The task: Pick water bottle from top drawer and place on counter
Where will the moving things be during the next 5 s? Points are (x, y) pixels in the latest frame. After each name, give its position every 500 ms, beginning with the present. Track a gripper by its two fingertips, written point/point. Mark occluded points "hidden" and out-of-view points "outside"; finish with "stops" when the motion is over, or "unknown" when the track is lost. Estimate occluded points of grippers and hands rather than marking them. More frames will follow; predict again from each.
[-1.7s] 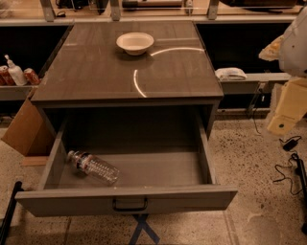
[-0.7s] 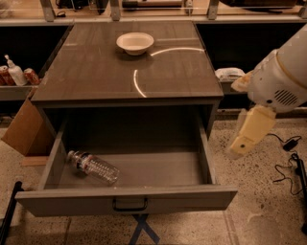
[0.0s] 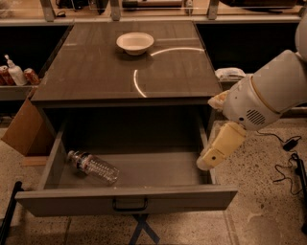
robot gripper with yellow fingers: (201, 166)/(209, 102) (166, 166)/(187, 108) (139, 171)/(165, 116) (121, 176)/(149, 127) (120, 178)/(147, 131) (115, 176)/(142, 132) (109, 176)/(134, 135) (102, 174)/(126, 137) (96, 171)/(120, 136) (91, 171)/(115, 136) (83, 171)/(106, 139)

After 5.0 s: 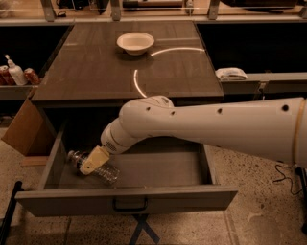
clear plastic water bottle: (94, 167) (94, 167) (94, 167) (94, 167) (94, 167) (94, 164) (94, 161) (90, 159) (81, 155) (85, 151) (89, 148)
robot gripper with yellow fingers: (83, 171)/(106, 139) (83, 175)/(104, 142) (82, 178)/(102, 145) (83, 179)/(101, 146) (83, 180)/(99, 148) (86, 175)/(98, 152) (89, 169)/(96, 156) (86, 167)/(94, 153) (77, 163)/(86, 148) (81, 159)/(91, 144) (84, 156)/(95, 139)

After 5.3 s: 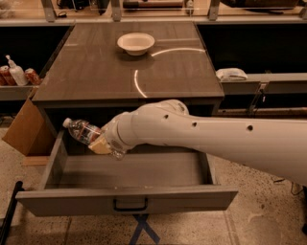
clear plastic water bottle: (95, 139) (100, 132) (106, 125) (122, 112) (136, 97) (143, 79) (146, 67) (144, 63) (141, 59) (139, 61) (138, 62)
robot gripper with yellow fingers: (91, 147)/(102, 130) (96, 140)/(107, 122) (101, 134)/(113, 115) (117, 120)/(129, 101) (130, 104)/(142, 86) (137, 86)/(149, 68) (141, 76)/(152, 56) (139, 71)/(151, 53) (137, 67)/(147, 49) (135, 68)/(145, 51) (134, 69)/(144, 53)

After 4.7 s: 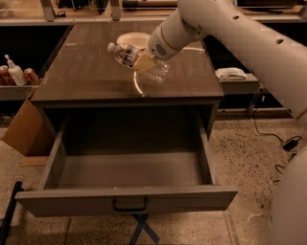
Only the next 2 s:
clear plastic water bottle: (139, 62) (138, 63) (141, 66) (144, 69) (146, 71)
robot gripper with yellow fingers: (134, 69)/(144, 52) (134, 69)/(144, 53) (132, 74)/(146, 50) (132, 79)/(150, 45) (138, 78)/(157, 42)

